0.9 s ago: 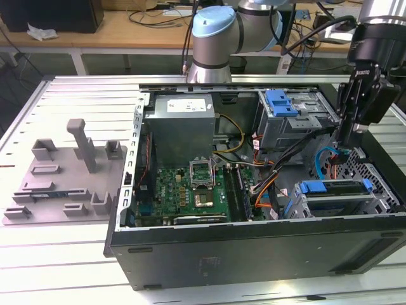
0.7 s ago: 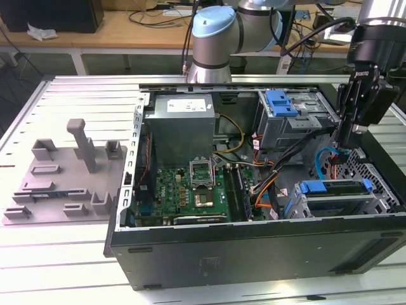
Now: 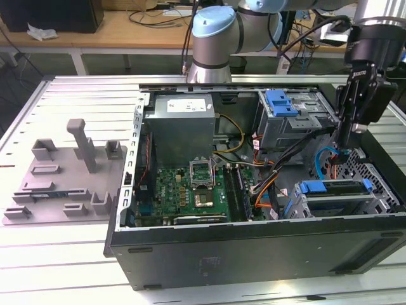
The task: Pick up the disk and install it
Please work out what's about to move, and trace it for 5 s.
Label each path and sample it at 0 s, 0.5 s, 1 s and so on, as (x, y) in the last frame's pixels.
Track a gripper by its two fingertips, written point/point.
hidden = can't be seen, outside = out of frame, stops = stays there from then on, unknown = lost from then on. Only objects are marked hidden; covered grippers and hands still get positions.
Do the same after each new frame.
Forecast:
gripper: (343, 145)/(351, 149) (340, 144)/(348, 147) (341, 144)/(349, 147) (341, 144)/(349, 148) (341, 145)/(349, 148) (343, 146)/(347, 148) (344, 147)/(345, 148) (345, 147)/(346, 147) (347, 147)/(349, 148) (350, 152)/(352, 153) (352, 155)/(354, 156)

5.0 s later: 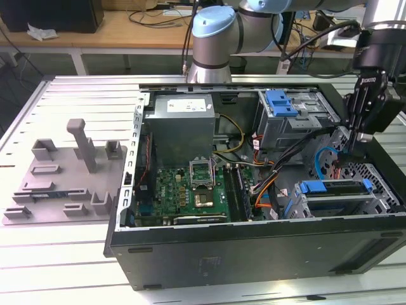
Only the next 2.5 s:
gripper: (352, 155)/(354, 156) (353, 157)/(355, 158) (353, 159)/(355, 160) (353, 160)/(355, 162) (353, 163)/(355, 164) (354, 165)/(355, 166)

